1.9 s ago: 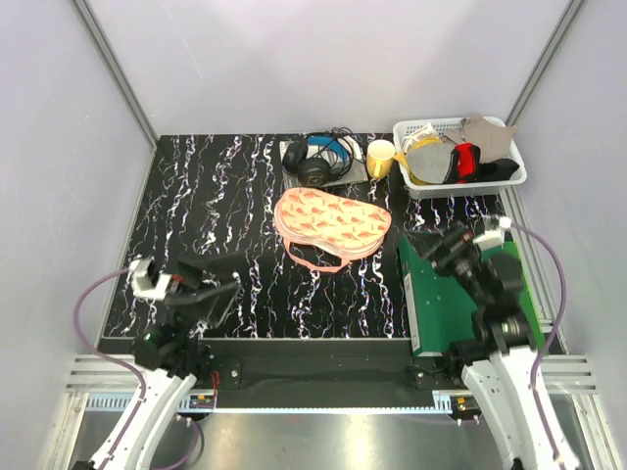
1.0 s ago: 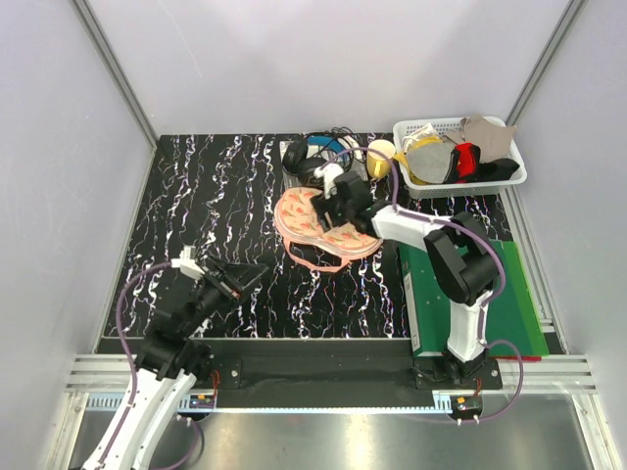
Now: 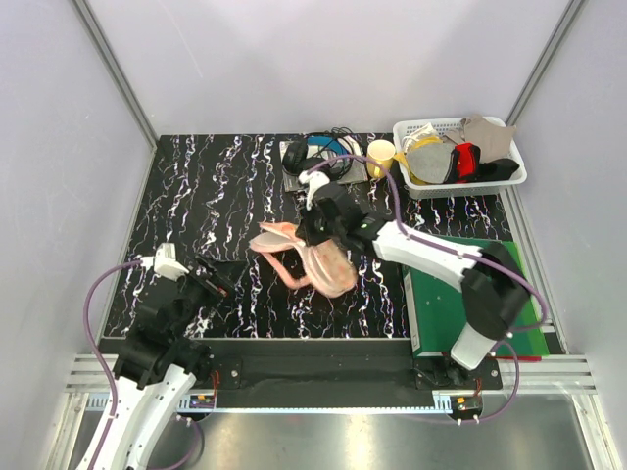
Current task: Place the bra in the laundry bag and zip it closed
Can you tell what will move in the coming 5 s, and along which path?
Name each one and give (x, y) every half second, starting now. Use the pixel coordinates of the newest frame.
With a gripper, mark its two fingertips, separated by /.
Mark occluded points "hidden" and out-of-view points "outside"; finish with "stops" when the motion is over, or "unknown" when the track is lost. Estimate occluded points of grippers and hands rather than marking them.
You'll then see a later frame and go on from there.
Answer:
pink patterned laundry bag: (312, 258) (302, 267) (296, 272) (294, 277) (306, 280) (310, 281) stops
robot's left gripper: (228, 275)/(246, 261) (242, 282)/(261, 266) (273, 287)/(285, 275) (268, 281)/(268, 281) (243, 286)/(248, 282) (247, 278)/(267, 269) (265, 282)/(283, 277) stops
robot's right gripper: (298, 233)/(298, 233) (284, 246)/(284, 246) (279, 248)/(279, 248) (292, 250)/(293, 251) (345, 243)/(357, 248) (400, 210)/(433, 218) (467, 155)/(488, 168) (463, 162)/(473, 166) (466, 161)/(477, 167) (463, 163)/(479, 171) (470, 163)/(490, 171)

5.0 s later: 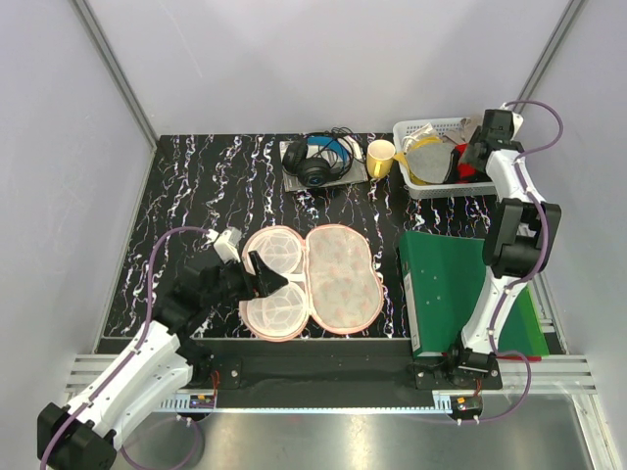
red bra with black straps: (464, 163) (473, 137) (482, 112) (469, 109) (365, 211) (321, 282) stops
robot's left gripper: (267, 282)/(287, 280) (267, 280)/(287, 278) (267, 277)/(286, 274) (260, 267)/(281, 264) (250, 264)/(272, 263) (253, 272)/(277, 270) (273, 284)/(295, 279) (284, 272)/(304, 269) (308, 296)/(328, 314) (337, 291)/(362, 313) (338, 304)/(356, 317)
robot's right gripper: (470, 163)/(489, 171) (473, 159)/(473, 159) (507, 73)/(507, 73) (488, 75)/(488, 75) (361, 184)/(361, 184) (339, 295)/(339, 295) (334, 294)/(347, 299) (333, 295)/(351, 298) (330, 281)/(348, 292) (374, 247)/(396, 264) (377, 263)/(402, 278)

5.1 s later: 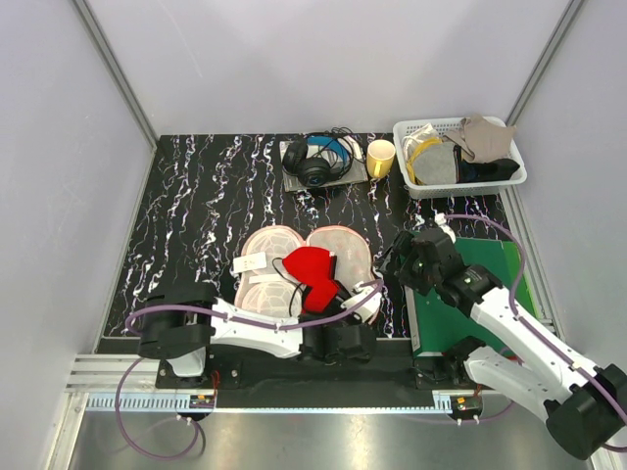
red bra with black straps: (316, 283) (309, 279) (299, 275) (297, 276) (300, 278) (329, 274) (312, 280) (287, 279) (281, 280) stops
robot's left gripper: (337, 305)/(351, 315) (328, 298)/(328, 298) (297, 291)/(298, 291) (295, 295)/(295, 295) (290, 296)/(290, 296) (309, 294)/(309, 294) (286, 292)/(286, 292) (266, 300)/(266, 300) (246, 306)/(263, 298) (225, 282)/(250, 276) (228, 256)/(257, 249)
robot's right gripper: (376, 264)/(400, 278) (355, 266)/(374, 278) (324, 258)/(340, 272) (307, 258)/(320, 274) (313, 251)/(313, 251) (345, 231)/(345, 231) (319, 243)/(319, 243) (280, 236)/(280, 236) (253, 249)/(269, 248) (285, 251)/(310, 250) (331, 274)/(357, 275)

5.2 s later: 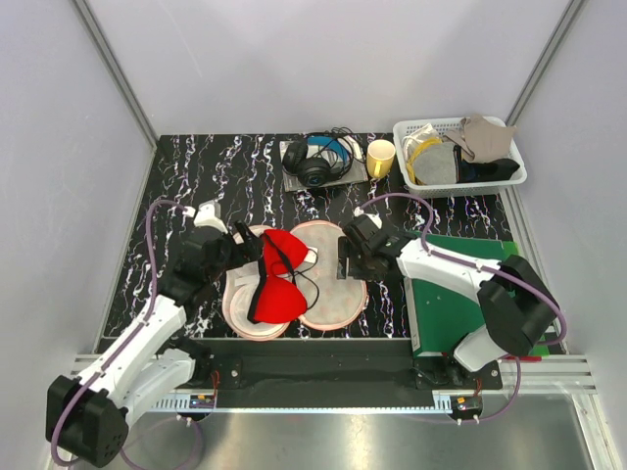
pink patterned laundry bag: (296, 280) (295, 280) (297, 279) (308, 279) (315, 278) (316, 276) (316, 276) (316, 276) (316, 276) (324, 277) (332, 277)
red bra with black straps: (279, 278) (279, 278) (280, 277) (284, 278) (287, 278) (288, 275) (288, 275) (288, 275) (289, 276) (295, 276) (303, 275)
robot's left gripper: (236, 249)/(262, 242) (251, 254)/(273, 247) (260, 247)/(267, 244) (260, 248)/(260, 248) (263, 248)/(264, 247) (247, 239)/(260, 235) (267, 251)/(275, 248) (267, 255)/(274, 253) (266, 257)/(273, 255) (261, 255)/(273, 251) (266, 253)/(280, 249)
robot's right gripper: (339, 276)/(362, 277) (353, 277)/(365, 277) (358, 275)/(358, 275) (378, 281)/(378, 281) (384, 278)/(384, 278) (352, 257)/(372, 258) (316, 253)/(325, 253) (309, 243)/(313, 243) (309, 239)/(309, 239) (326, 267)/(335, 262) (322, 265)/(351, 258)

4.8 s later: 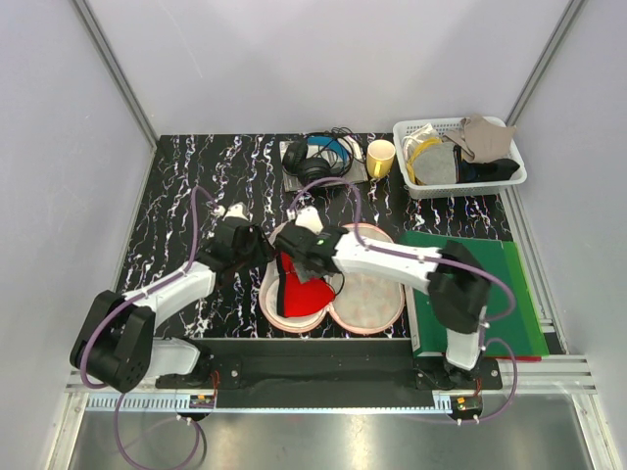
robot's left gripper: (261, 256)/(275, 251) (273, 248)/(285, 245) (278, 246)/(292, 244) (263, 257)/(272, 254) (259, 287)/(264, 285) (265, 294)/(270, 292) (256, 290)/(264, 287) (270, 295)/(275, 294) (283, 290)/(287, 289) (268, 258)/(276, 256) (283, 249)/(288, 248)
robot's right gripper: (311, 272)/(337, 261) (356, 272)/(384, 273) (353, 277)/(369, 277) (329, 288)/(348, 286) (340, 293)/(341, 292) (320, 295)/(321, 295) (325, 285)/(336, 284) (348, 277)/(361, 278) (341, 288)/(351, 289) (344, 285)/(354, 286) (362, 267)/(385, 271)

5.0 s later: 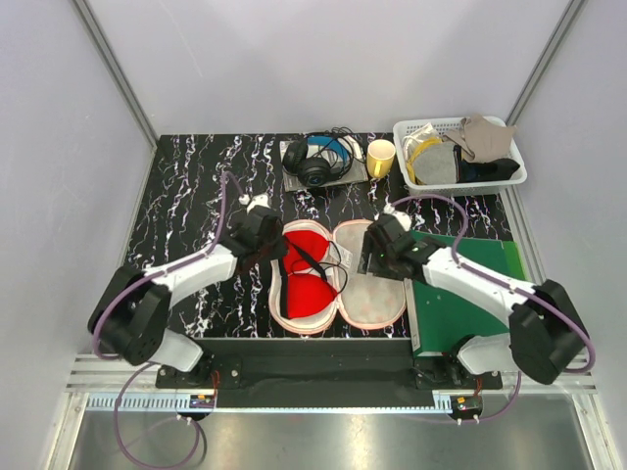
robot's left gripper: (282, 248)/(286, 247) (290, 248)/(295, 247) (319, 257)/(324, 257) (321, 261)/(327, 261) (307, 262)/(313, 262) (296, 274)/(301, 273) (295, 272)/(300, 271) (317, 276)/(336, 284) (370, 304)/(391, 326) (381, 302)/(398, 324) (372, 293)/(373, 294)
robot's right gripper: (360, 269)/(382, 273) (359, 256)/(385, 260) (350, 254)/(362, 256) (359, 256)/(377, 259) (375, 263)/(398, 269) (377, 258)/(402, 261) (384, 260)/(385, 261) (371, 256)/(371, 256) (369, 258)/(369, 258) stops

